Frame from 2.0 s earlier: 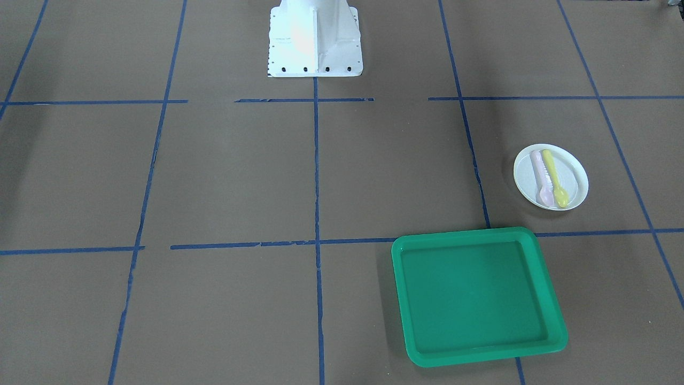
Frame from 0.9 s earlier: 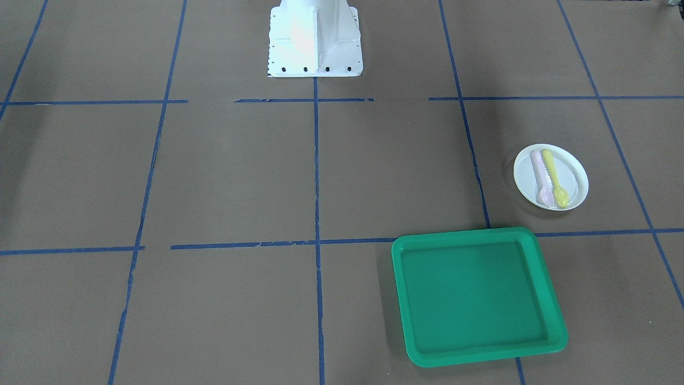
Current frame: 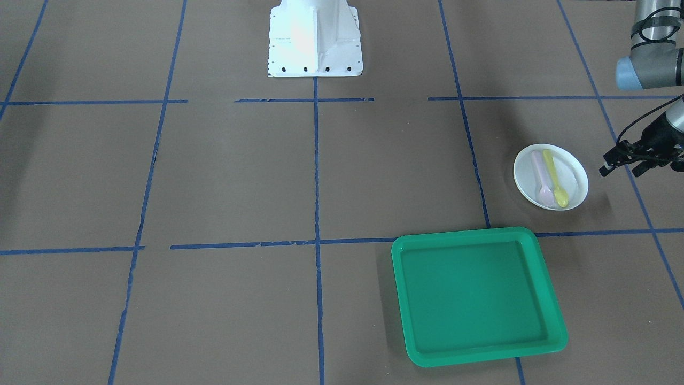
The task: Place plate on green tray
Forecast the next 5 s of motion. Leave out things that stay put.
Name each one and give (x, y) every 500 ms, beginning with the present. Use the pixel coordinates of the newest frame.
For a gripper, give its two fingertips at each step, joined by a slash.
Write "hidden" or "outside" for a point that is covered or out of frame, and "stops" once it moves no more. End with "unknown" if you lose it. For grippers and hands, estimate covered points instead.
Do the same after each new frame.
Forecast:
white plate: (550, 176) (550, 176) (550, 176) (550, 176) (550, 176) (549, 171) (546, 157) (543, 147) (541, 154) (522, 211) (510, 242)
pink plastic spoon: (542, 179) (542, 179) (542, 179) (542, 179) (542, 179) (540, 173) (536, 159) (532, 149) (529, 157) (510, 215) (500, 247)
yellow plastic spoon: (556, 180) (556, 180) (556, 180) (556, 180) (556, 180) (554, 174) (551, 160) (548, 150) (547, 158) (530, 213) (519, 242)
black robot gripper: (602, 169)/(604, 174) (590, 172)/(593, 178) (579, 176)/(581, 181) (575, 176)/(577, 182) (571, 176)/(574, 181) (570, 171)/(572, 175) (572, 158)/(574, 162) (574, 149)/(575, 152) (573, 156)/(575, 159) (558, 205)/(559, 209) (546, 231)/(548, 235)

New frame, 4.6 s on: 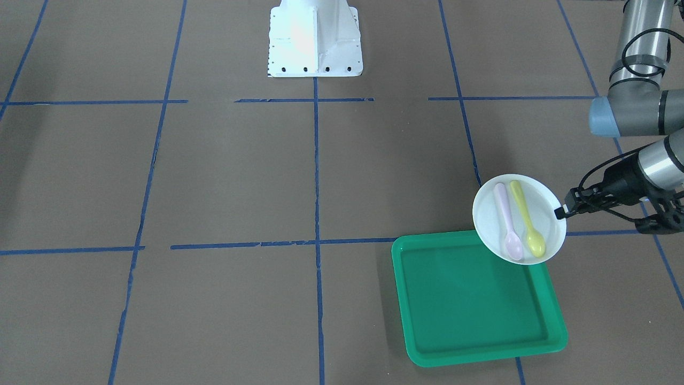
white plate: (519, 219) (509, 246) (496, 270) (481, 285) (478, 286) stops
pink plastic spoon: (508, 224) (498, 250) (487, 275) (472, 291) stops
yellow plastic spoon: (528, 220) (517, 246) (504, 269) (488, 283) (484, 284) stops
black robot gripper: (556, 212)/(557, 216) (545, 234)/(546, 238) (530, 254)/(533, 258) (511, 265)/(514, 269) (510, 265)/(513, 270) (520, 258)/(524, 265) (600, 215)/(604, 222) (668, 179)/(672, 185) outside outside outside

